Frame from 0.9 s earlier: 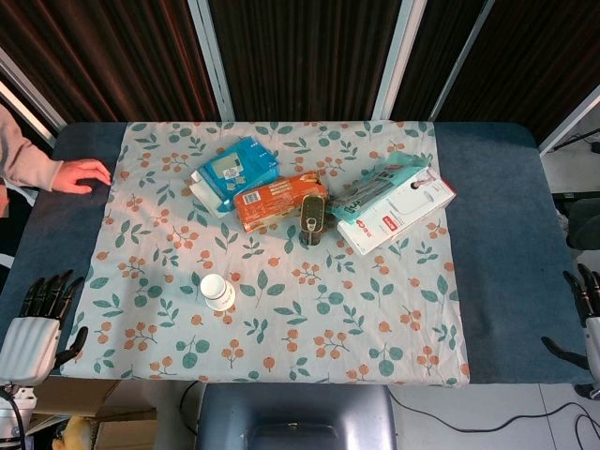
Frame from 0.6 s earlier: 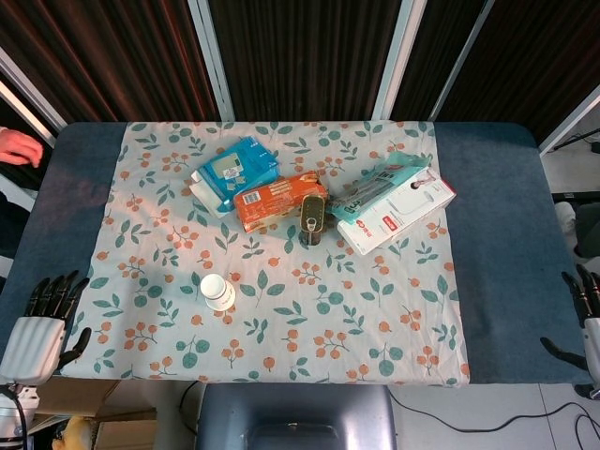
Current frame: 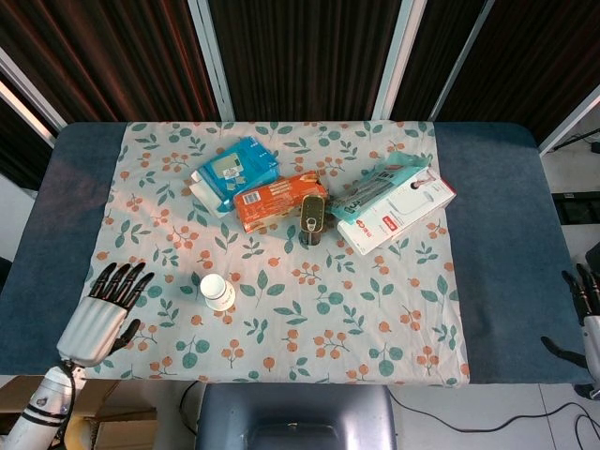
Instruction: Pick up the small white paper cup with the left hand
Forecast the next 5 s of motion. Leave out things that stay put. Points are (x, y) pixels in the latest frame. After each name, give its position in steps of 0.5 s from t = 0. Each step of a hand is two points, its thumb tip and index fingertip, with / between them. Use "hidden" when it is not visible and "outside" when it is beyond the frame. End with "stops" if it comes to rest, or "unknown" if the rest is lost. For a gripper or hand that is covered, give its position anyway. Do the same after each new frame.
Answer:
small white paper cup: (217, 292) (217, 292) (217, 292) (217, 292) (223, 291) (231, 285) (230, 284) (225, 283) stops
left robot hand: (138, 321)/(153, 274) (207, 315)/(236, 275) (212, 308)/(239, 272) (214, 305)/(240, 272) (218, 302)/(238, 276) (226, 295)/(237, 273) (226, 294)/(236, 268) (220, 292)/(235, 255) (214, 300)/(239, 261) (218, 299)/(246, 266) (225, 297)/(250, 268)
right robot hand: (542, 337)/(562, 272) (546, 340)/(568, 274) (551, 340)/(574, 273) (551, 342)/(573, 276) (550, 343)/(571, 276) (547, 344)/(566, 276) (550, 346)/(571, 277) stops

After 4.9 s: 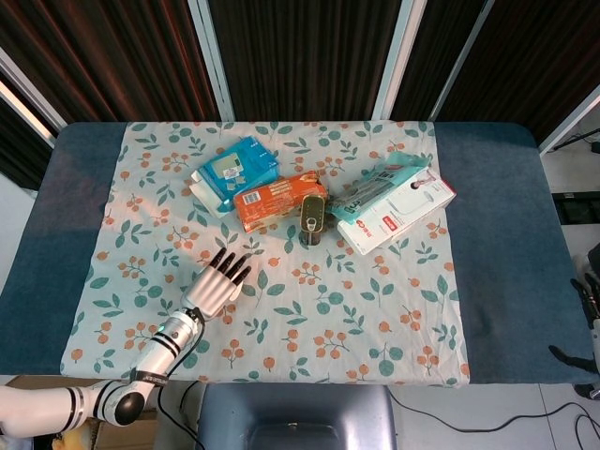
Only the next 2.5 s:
small white paper cup: (224, 283) (226, 282) (229, 277) (233, 265) (225, 261) (223, 263)
left robot hand: (225, 297)/(250, 267) (226, 295)/(247, 269) (229, 290)/(245, 266) (234, 277)/(246, 248) (228, 273)/(233, 239) (228, 278)/(230, 236)

